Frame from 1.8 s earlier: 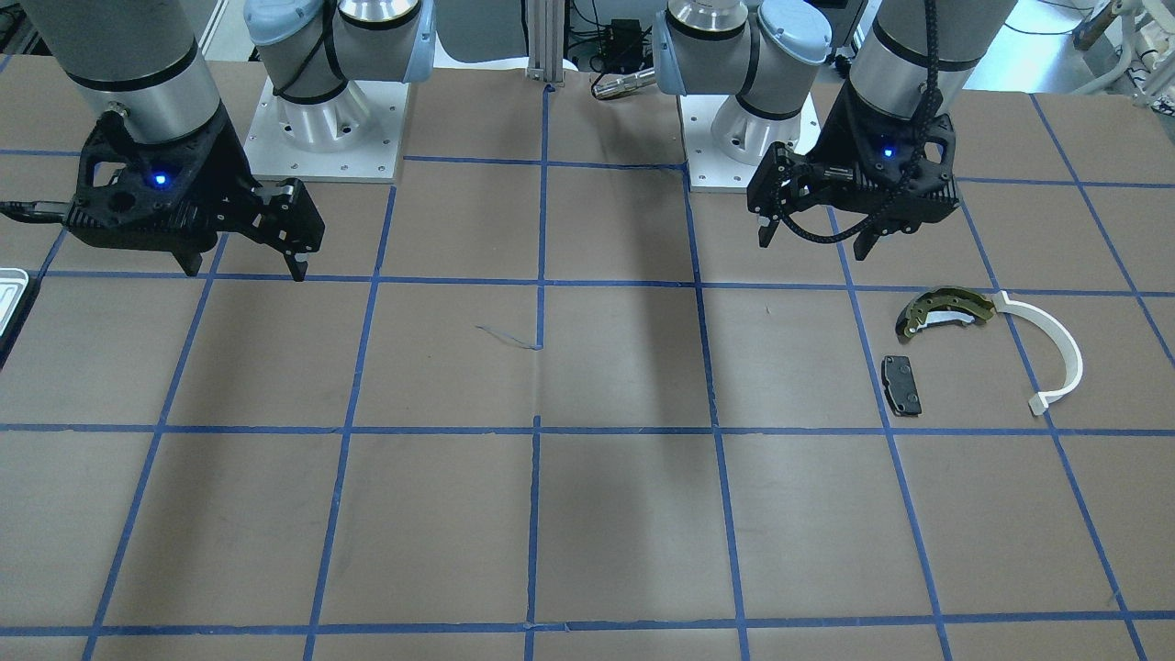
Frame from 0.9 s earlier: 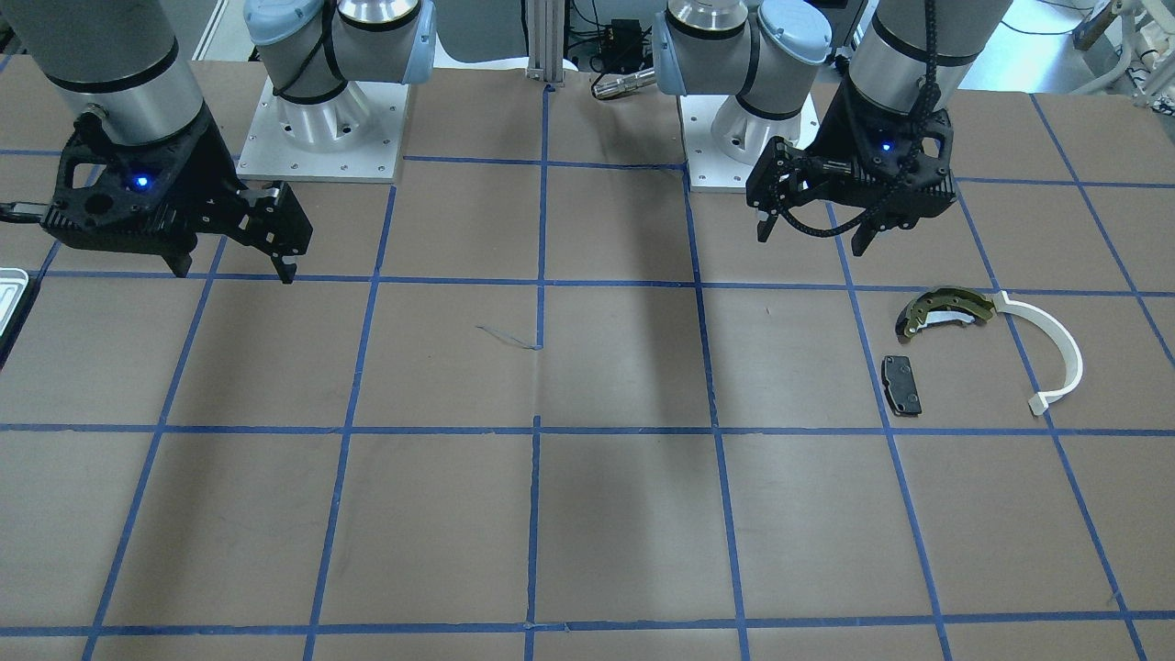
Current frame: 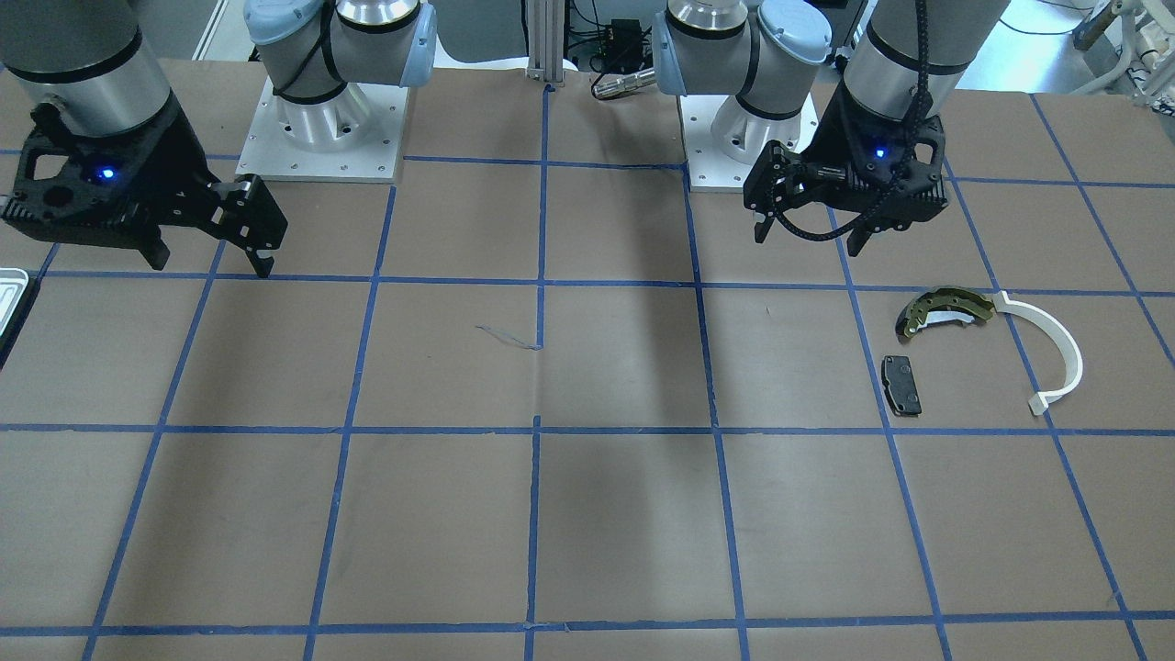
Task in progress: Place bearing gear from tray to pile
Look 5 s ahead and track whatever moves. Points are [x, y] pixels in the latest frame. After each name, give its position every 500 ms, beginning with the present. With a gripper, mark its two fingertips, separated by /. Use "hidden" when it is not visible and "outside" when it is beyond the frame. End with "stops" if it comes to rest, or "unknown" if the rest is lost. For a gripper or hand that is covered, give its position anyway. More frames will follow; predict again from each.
robot's right gripper: [263, 269]/[167, 261] [103, 277]/[6, 274] outside outside outside outside outside outside outside outside [158, 475]/[137, 478]

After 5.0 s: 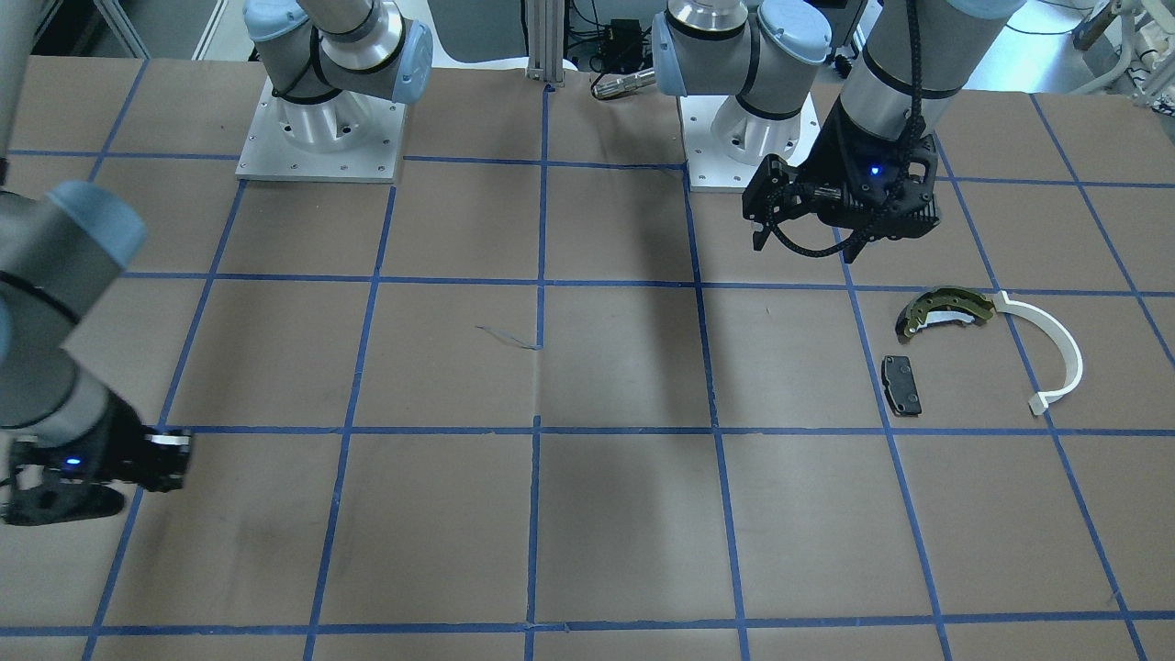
robot's left gripper: [840, 259]/[759, 247] [844, 263]/[763, 252] [860, 263]/[779, 255] [853, 275]/[773, 268] [769, 300]/[694, 295] [668, 331]/[598, 321] [616, 364]/[552, 351] [591, 379]/[536, 366] [580, 379]/[541, 369] [571, 376]/[555, 372] [624, 389]/[607, 385]
robot's right gripper: [165, 476]/[143, 478] [461, 432]/[442, 432] [562, 371]/[546, 371] [550, 373]/[496, 371] [362, 389]/[287, 397] [159, 346]/[82, 378] [14, 302]/outside outside outside outside outside

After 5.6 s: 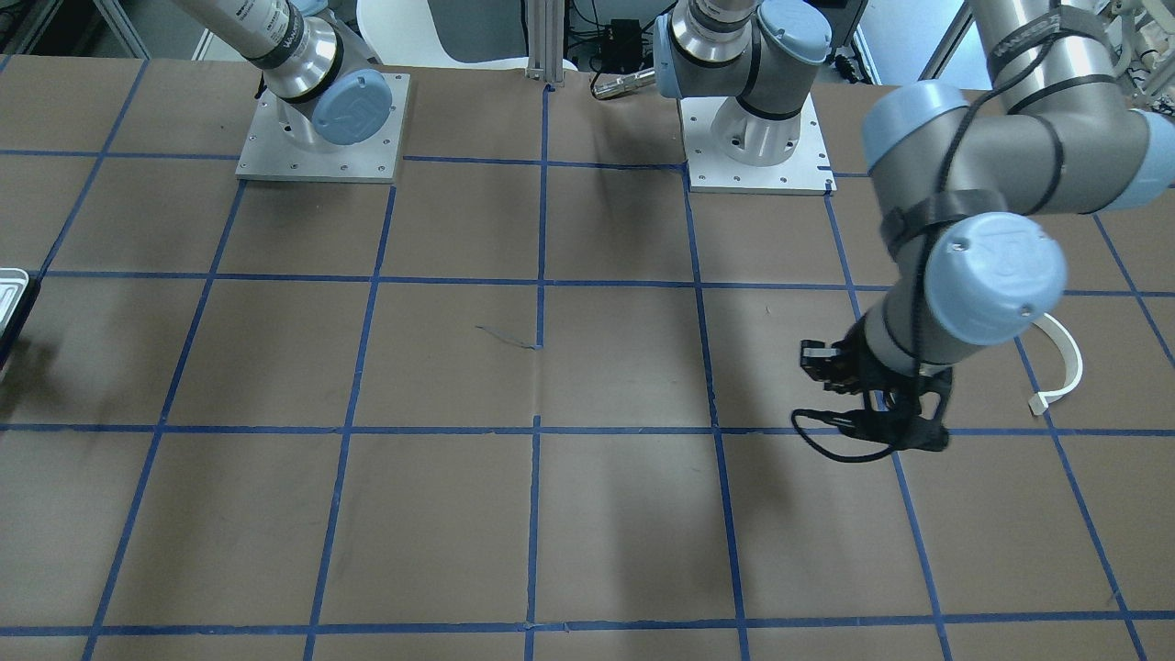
robot's left gripper: [840, 387]/[820, 384] [960, 383]/[941, 381] [968, 395]/[950, 393] [970, 384]/[954, 382] [958, 376]/[938, 372] [1000, 383]/[937, 376] [1023, 392]/[952, 385] [989, 393]/[912, 387] [879, 387]/[800, 382] [734, 375]/[657, 373] [656, 381]/[590, 376]
robot's right gripper: outside outside outside outside [112, 402]/[93, 413] [365, 410]/[348, 417] [534, 391]/[518, 395] [589, 380]/[567, 385] [542, 372]/[472, 383] [412, 302]/[325, 311] [390, 226]/[295, 236]

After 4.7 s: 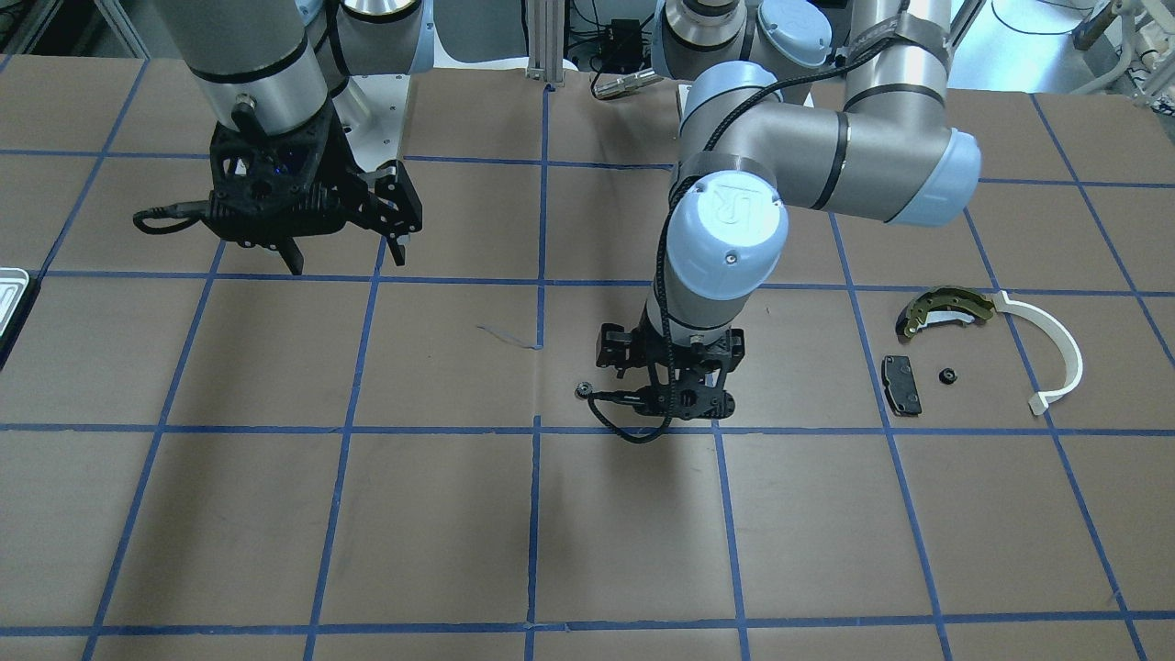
robot's left gripper: [692, 374]/[620, 371] [644, 388]/[580, 383] [622, 384]/[573, 380] [607, 382]/[566, 377] [602, 386]/[566, 382] [595, 389]/[571, 386] [615, 401]/[598, 399] [790, 405]/[771, 403] [993, 372]/[974, 372] [1021, 374]/[1004, 374] [989, 374]/[974, 373]
robot's right gripper: [397, 256]/[304, 265] [383, 233]/[288, 245] [367, 233]/[273, 243] [360, 220]/[265, 228] [345, 216]/[251, 216] [310, 219]/[215, 216] [297, 241]/[199, 238] [278, 288]/[171, 287] [282, 300]/[175, 301] [292, 289]/[189, 289] [296, 272]/[195, 272]

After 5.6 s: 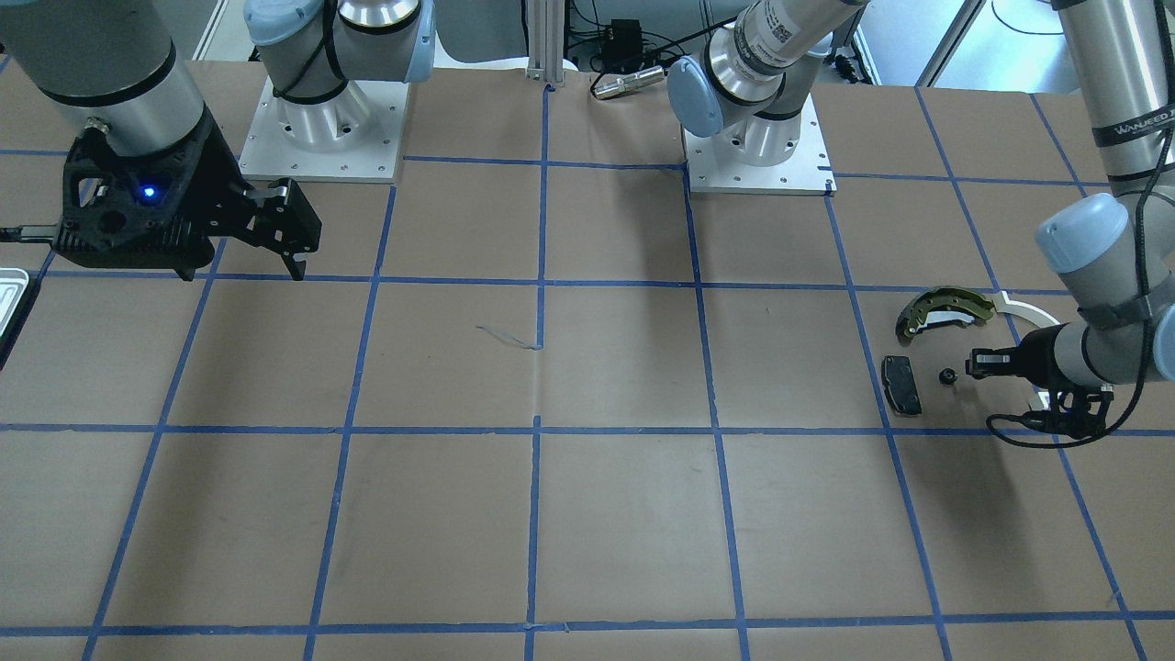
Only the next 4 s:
robot's left gripper: [977, 369]/[962, 369] [973, 371]/[958, 370] [988, 370]/[950, 367] [1039, 370]/[976, 367] [1058, 364]/[977, 362] [925, 321]/[835, 313] [826, 280]/[736, 268] [839, 255]/[749, 242] [847, 245]/[760, 232]
robot's right gripper: [296, 271]/[196, 270] [296, 266]/[195, 265] [294, 263]/[193, 263] [290, 263]/[188, 263] [287, 254]/[184, 253] [287, 239]/[184, 238] [292, 235]/[189, 235] [288, 247]/[184, 247] [285, 260]/[180, 260]

